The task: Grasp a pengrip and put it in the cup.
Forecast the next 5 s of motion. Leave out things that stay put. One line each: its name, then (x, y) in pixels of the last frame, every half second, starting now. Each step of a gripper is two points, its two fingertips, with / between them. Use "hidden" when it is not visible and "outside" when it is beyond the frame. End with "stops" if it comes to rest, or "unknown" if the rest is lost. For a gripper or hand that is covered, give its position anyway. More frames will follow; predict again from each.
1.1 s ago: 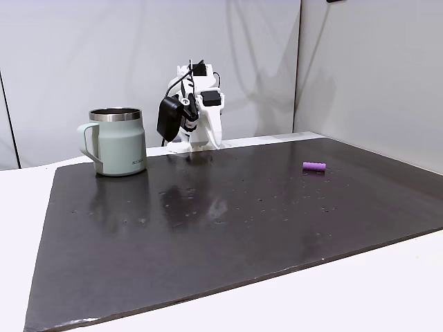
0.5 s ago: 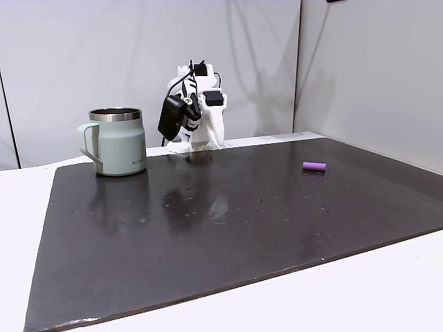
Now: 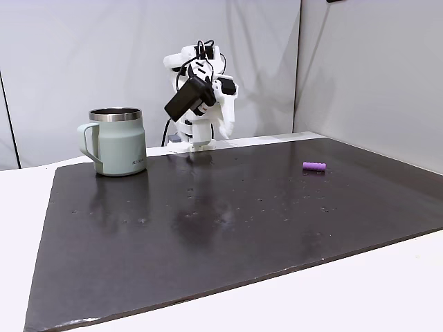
white robot gripper: (227, 139)/(230, 136) (261, 149)/(264, 147) (301, 156)/(305, 154) (309, 153)/(313, 151) (313, 147)/(316, 145) (304, 150)/(312, 147) (304, 152)/(313, 149) (306, 153)/(315, 150) (307, 158)/(317, 154) (309, 167)/(317, 162) (311, 172)/(318, 166)

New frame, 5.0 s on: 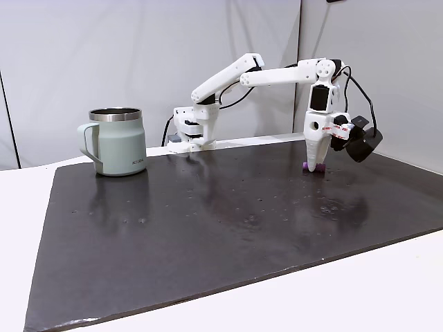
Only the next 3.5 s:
purple pen grip: (314, 167) (290, 136) (266, 106) (224, 80) (159, 66) (121, 67) (109, 71) hidden
white robot gripper: (311, 172)/(318, 166) (288, 141)/(294, 136) (264, 111)/(269, 107) (222, 84)/(227, 82) (156, 67)/(162, 67) (117, 68)/(123, 68) (105, 70)/(114, 71) (108, 68)/(128, 73)

